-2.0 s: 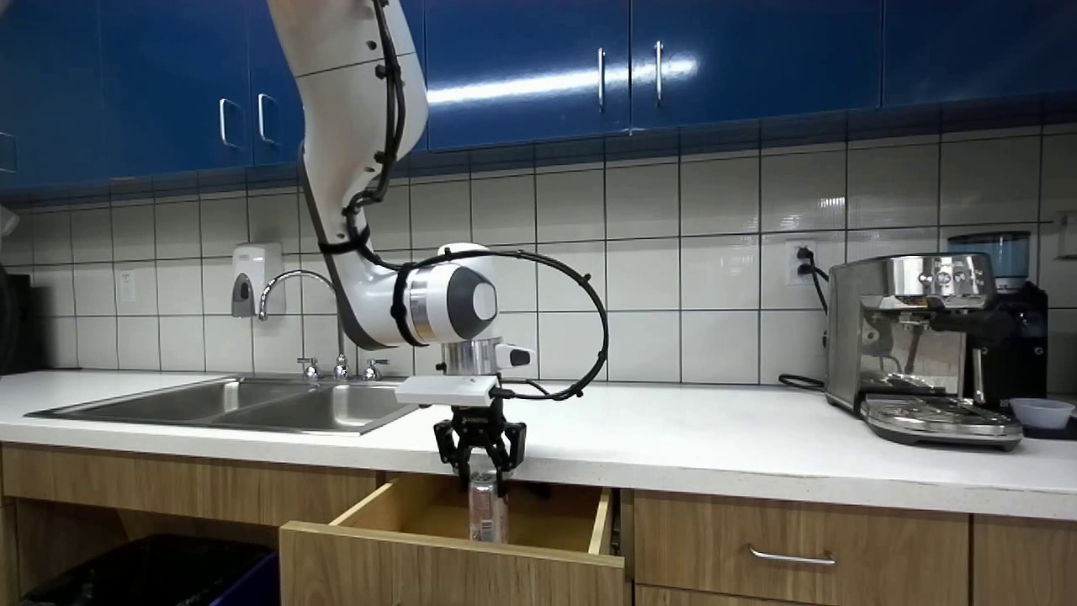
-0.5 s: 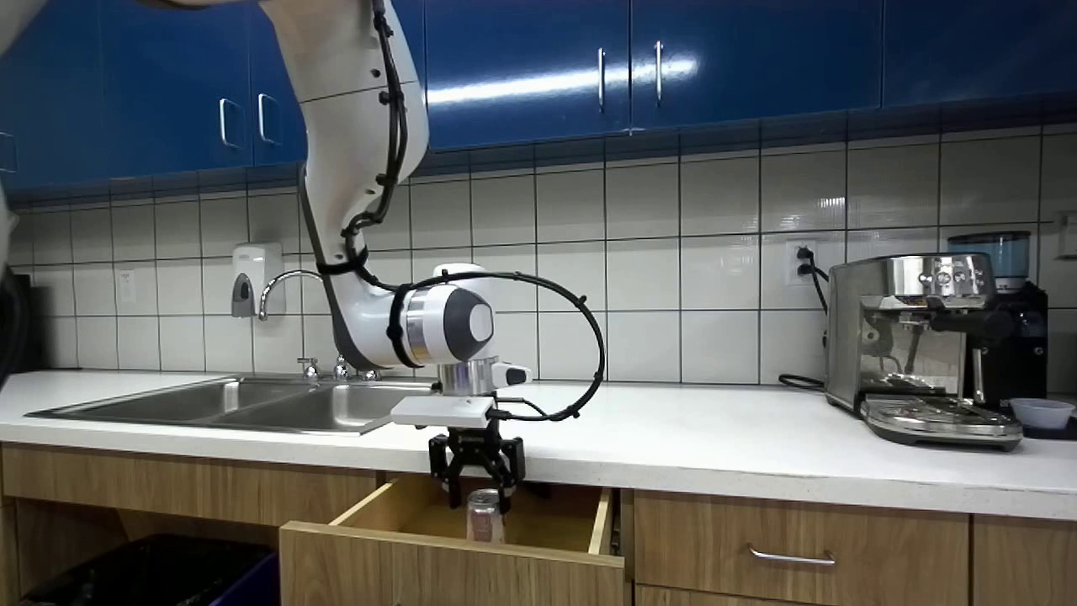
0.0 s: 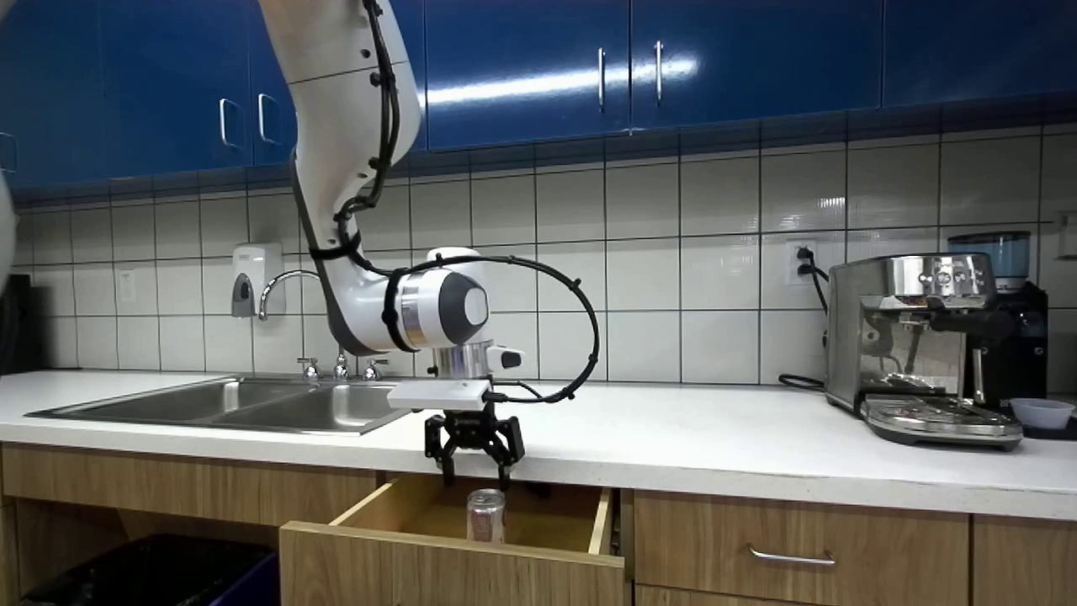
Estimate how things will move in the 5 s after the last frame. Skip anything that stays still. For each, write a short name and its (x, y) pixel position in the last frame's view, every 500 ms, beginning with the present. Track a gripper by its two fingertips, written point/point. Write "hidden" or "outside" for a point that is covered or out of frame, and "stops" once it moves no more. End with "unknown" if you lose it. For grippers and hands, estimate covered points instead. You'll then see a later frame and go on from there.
gripper: (504, 489)/(451, 486) (500, 475)/(446, 472) (492, 472)/(436, 469) (490, 471)/(434, 468) (478, 478)/(421, 475) (458, 498)/(398, 495) (443, 507)/(381, 503) (428, 519)/(363, 515) (421, 532)/(355, 527) (412, 541)/(345, 535) (408, 549)/(340, 544)

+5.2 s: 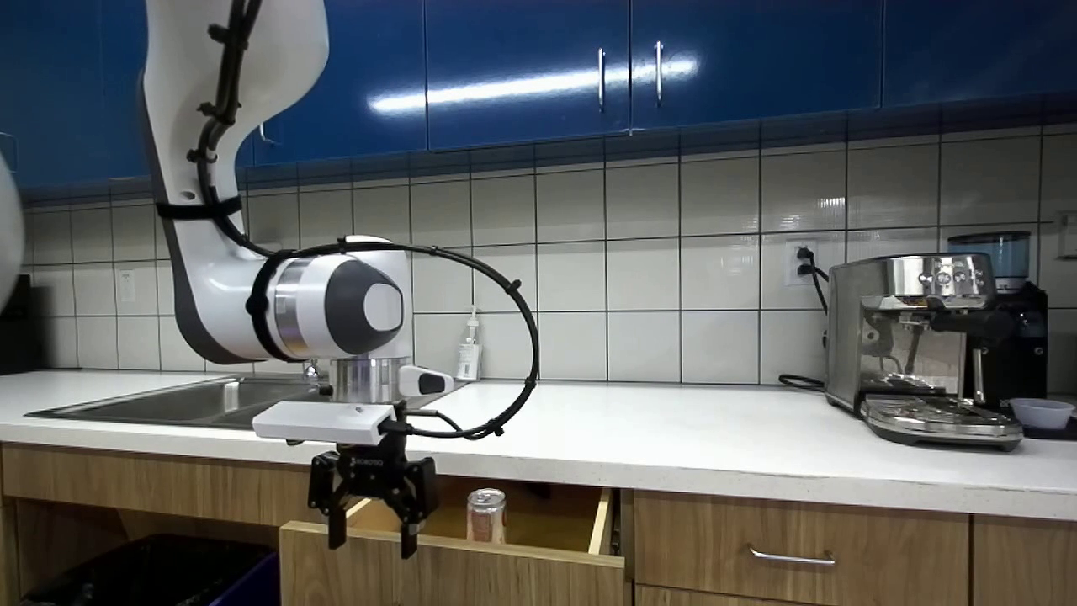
gripper: (407, 553)/(339, 547) (408, 560)/(340, 554) (420, 556)/(353, 549) (427, 559)/(361, 552) (430, 560)/(364, 553) (436, 555)/(371, 549) (444, 551)/(379, 545) (450, 547)/(387, 542) (460, 546)/(397, 541) (465, 544)/(403, 538) (469, 541)/(408, 536)

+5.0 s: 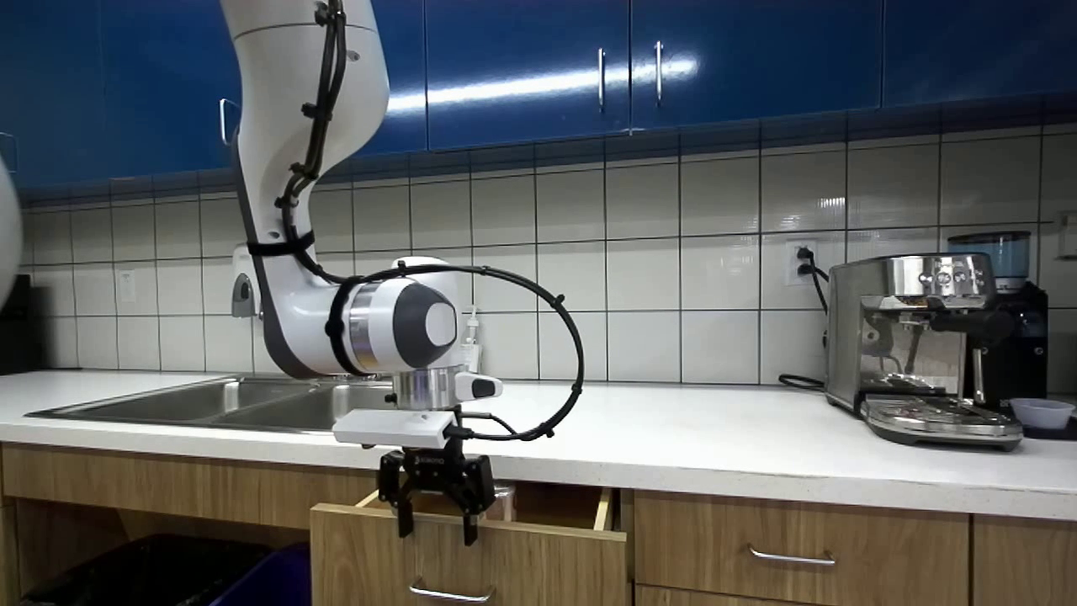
wooden drawer with metal handle: (475, 552) (478, 550) (480, 549) (482, 548) (485, 546) (487, 546) (490, 544) stops
gripper: (469, 541)/(408, 536) (475, 537)/(415, 532) (480, 533)/(420, 529) (488, 531)/(429, 527) (496, 528)/(438, 523) (504, 522)/(447, 518) (511, 515)/(454, 511) (516, 510)/(460, 507) (519, 507)/(464, 504) (526, 501)/(471, 498) (535, 483)/(482, 481)

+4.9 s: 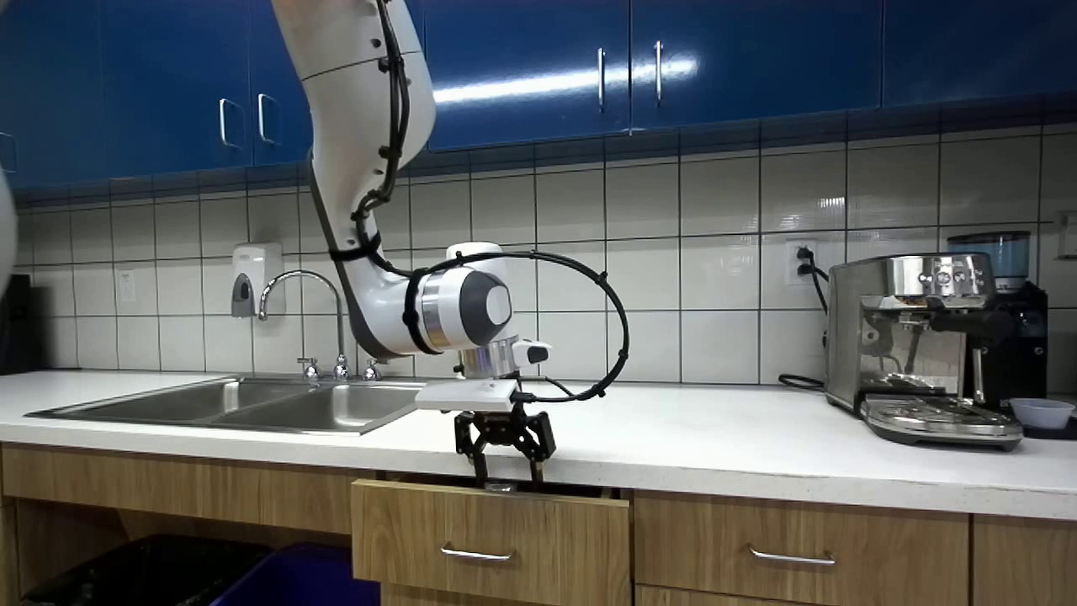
gripper: (536, 484)/(483, 481) (513, 472)/(461, 470) (497, 469)/(442, 467) (475, 463)/(417, 463) (459, 449)/(400, 449) (457, 448)/(398, 448) (457, 448)/(398, 448) (457, 448)/(398, 448) (457, 448)/(397, 448) (453, 438)/(393, 438) (453, 436)/(393, 437)

